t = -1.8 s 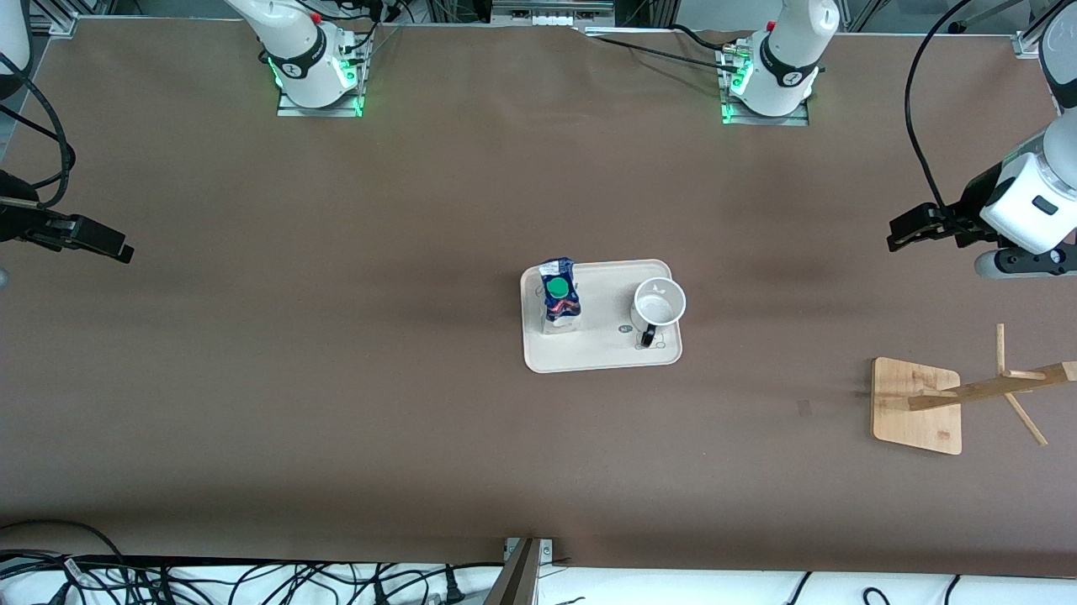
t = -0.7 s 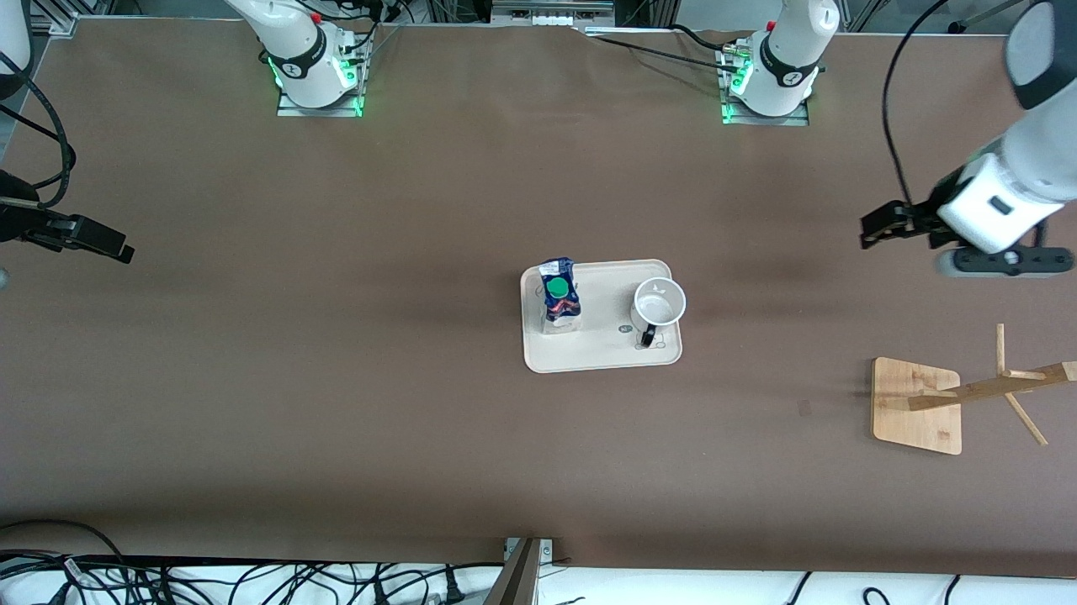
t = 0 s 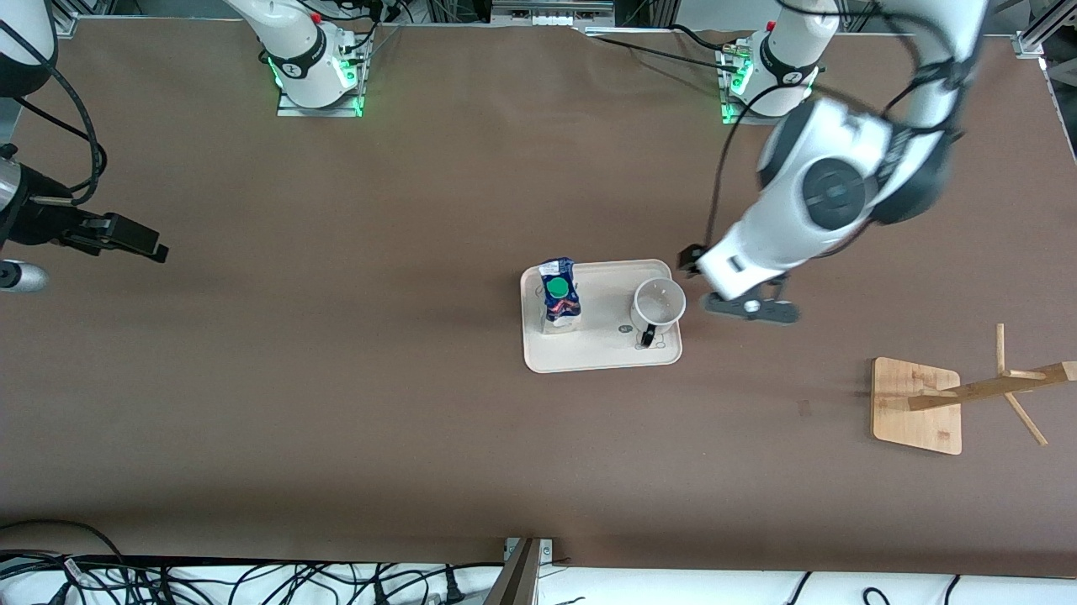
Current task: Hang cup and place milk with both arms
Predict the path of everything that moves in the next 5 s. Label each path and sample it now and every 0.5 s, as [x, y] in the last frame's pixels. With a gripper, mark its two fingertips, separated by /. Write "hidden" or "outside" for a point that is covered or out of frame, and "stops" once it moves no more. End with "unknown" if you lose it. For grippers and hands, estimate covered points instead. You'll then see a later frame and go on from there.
white smiley mug: [658, 308] [658, 308] [658, 308] [663, 310] [737, 328] [875, 334] [937, 336] [964, 339] [981, 363] [995, 393] [998, 403]
robot's left gripper: [689, 272]/[741, 280] [627, 278]/[672, 289] [624, 293]/[656, 300] [638, 299]/[641, 299] [703, 316]/[707, 316] [868, 316]/[872, 316] [918, 318]/[922, 318] [946, 317]/[950, 317] [961, 319]/[965, 319] [966, 326]/[989, 328] [947, 318]/[1011, 322]
robot's right gripper: [103, 250]/[163, 257] [191, 283]/[244, 282] [231, 295]/[285, 291] [241, 294]/[294, 290] [328, 311]/[380, 313] [412, 309]/[463, 315] [477, 299]/[526, 307] [513, 278]/[563, 282] [525, 278]/[575, 280] stops

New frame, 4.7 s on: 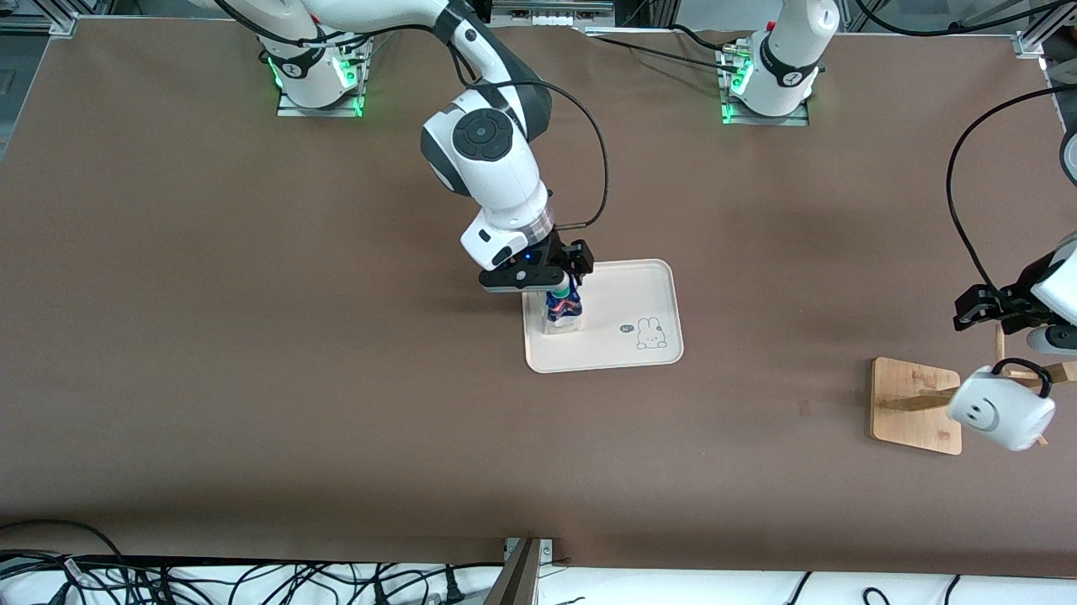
white smiley mug: [1001, 407] [996, 400] [991, 393] [987, 386] stops
blue and white milk carton: [560, 294] [560, 294] [560, 294] [559, 295] [557, 297] [533, 302] [491, 303] [365, 287] [256, 286] [223, 274] [239, 321]
robot's left gripper: [959, 325]/[1002, 328] [926, 293]/[991, 296] [861, 243]/[923, 246] [865, 236]/[929, 240] [902, 222]/[969, 223] stops
robot's right gripper: [528, 283]/[578, 282] [527, 286]/[577, 282] [526, 289]/[575, 282] [535, 284]/[581, 275] [548, 287]/[566, 284] [558, 288]/[570, 285] [488, 284]/[501, 284] [363, 272]/[377, 273] [242, 282]/[255, 282] [203, 273]/[216, 275] [220, 316]/[232, 317]

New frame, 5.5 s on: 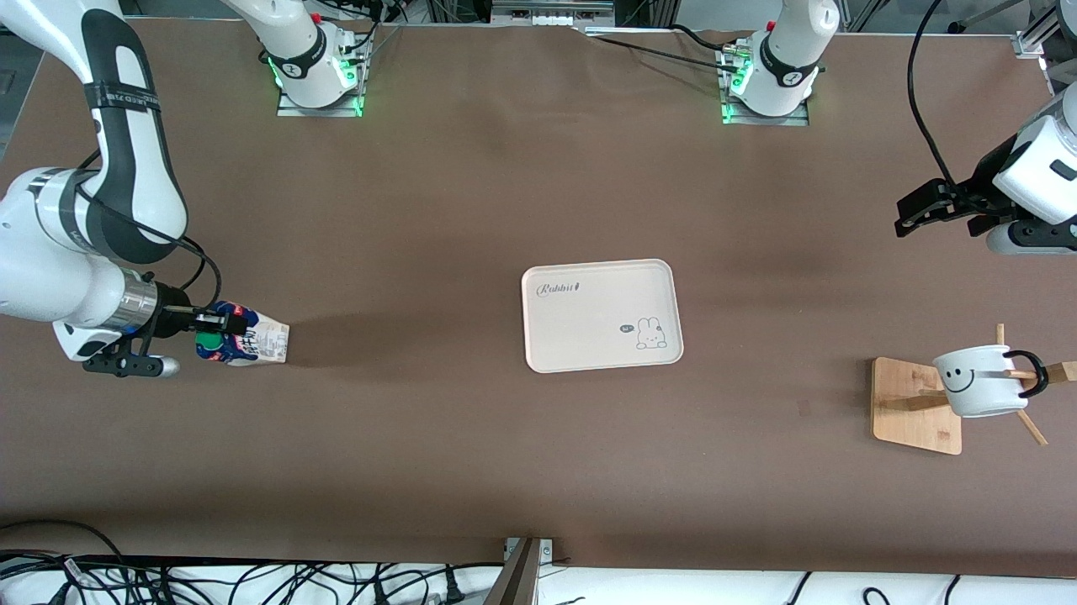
robot's right gripper: [226, 330]/[237, 330] [237, 337]/[248, 337] [240, 332]/[258, 333] [209, 320]/[252, 318] [111, 280]/[171, 273] [49, 277]/[121, 273] [29, 278]/[105, 273] outside/[58, 265] [27, 256]/[105, 245] [31, 255]/[108, 241] [22, 237]/[98, 226]

